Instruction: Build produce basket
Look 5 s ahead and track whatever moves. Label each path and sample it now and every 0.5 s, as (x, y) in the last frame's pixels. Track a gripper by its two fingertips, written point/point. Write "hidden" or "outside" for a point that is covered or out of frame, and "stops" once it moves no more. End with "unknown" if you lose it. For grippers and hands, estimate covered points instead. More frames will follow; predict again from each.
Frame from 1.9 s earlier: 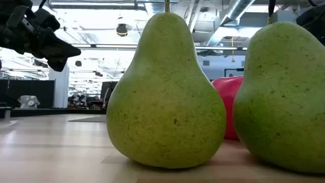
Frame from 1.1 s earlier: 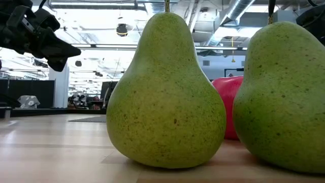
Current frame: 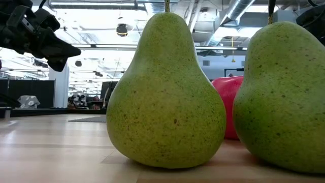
robot's left gripper: (79, 53)/(79, 53) (84, 54)/(84, 54) (86, 52)/(86, 52) (86, 52)/(86, 52) (86, 52)/(86, 52) (86, 52)/(86, 52) (85, 50)/(85, 50) stops
robot's right gripper: (247, 80)/(247, 81) (247, 80)/(247, 81) (243, 59)/(243, 61) (243, 34)/(243, 35) (242, 28)/(243, 30) (237, 45)/(243, 49) (222, 71)/(235, 78) (214, 85)/(227, 90) (222, 87)/(234, 91) (214, 95)/(227, 99) (209, 94)/(222, 98)

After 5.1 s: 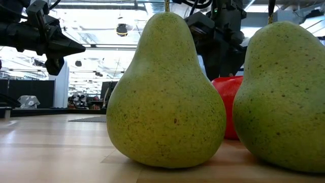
robot's left gripper: (85, 49)/(85, 49) (85, 49)/(85, 49) (85, 50)/(85, 50) (85, 50)/(85, 50) (85, 51)/(85, 51) (84, 52)/(84, 52) (84, 52)/(84, 52) (84, 52)/(84, 52) (84, 52)/(84, 52) (84, 55)/(84, 55) (81, 26)/(78, 20)
robot's right gripper: (208, 94)/(221, 98) (212, 97)/(213, 97) (218, 83)/(218, 83) (198, 17)/(198, 17) (187, 67)/(187, 67) (199, 89)/(199, 89) (196, 95)/(196, 95) (197, 88)/(201, 88) (198, 52)/(204, 55) (213, 21)/(224, 26) (238, 11)/(253, 16)

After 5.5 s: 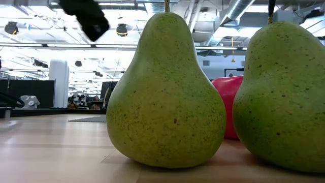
robot's left gripper: (106, 21)/(103, 17) (155, 42)/(148, 30) (161, 75)/(159, 70) (158, 83)/(157, 78) (162, 88)/(162, 84) (163, 90)/(163, 90) (160, 77)/(160, 77) (169, 28)/(169, 28) (170, 44)/(170, 44) (175, 71)/(177, 69) (178, 71)/(180, 71)
robot's right gripper: outside/(249, 1) outside outside outside outside outside outside outside outside outside outside

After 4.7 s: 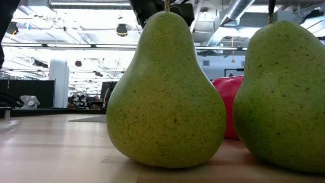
robot's left gripper: (179, 72)/(181, 70) (180, 73)/(183, 73) (178, 79)/(181, 80) (179, 87)/(183, 88) (180, 93)/(183, 94) (183, 95)/(184, 96) (197, 62)/(197, 62) (182, 8)/(182, 8) (162, 46)/(162, 46) (158, 74)/(158, 74) (159, 81)/(159, 81)

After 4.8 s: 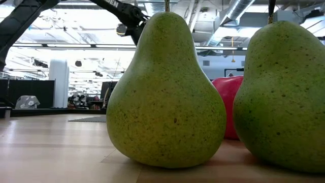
robot's left gripper: (161, 80)/(161, 80) (158, 80)/(158, 80) (158, 80)/(158, 80) (164, 79)/(164, 79) (162, 91)/(162, 91) (162, 93)/(162, 93) (159, 94)/(160, 94) (158, 57)/(160, 54) (124, 12)/(126, 8) (107, 43)/(108, 36) (126, 50)/(127, 46)

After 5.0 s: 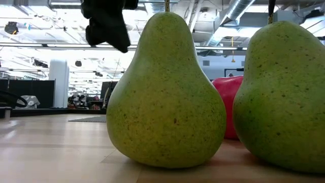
robot's left gripper: (126, 50)/(127, 46) (123, 65)/(124, 61) (126, 69)/(126, 66) (124, 71)/(124, 68) (123, 71)/(122, 68) (121, 72)/(119, 69) stops
robot's right gripper: outside (253, 6)/(253, 6) outside (219, 21)/(228, 33) (216, 62)/(228, 69) (226, 73)/(239, 79) (227, 78)/(239, 82) (225, 77)/(239, 81) (225, 87)/(240, 92) (217, 80)/(233, 84) (228, 80)/(243, 83)

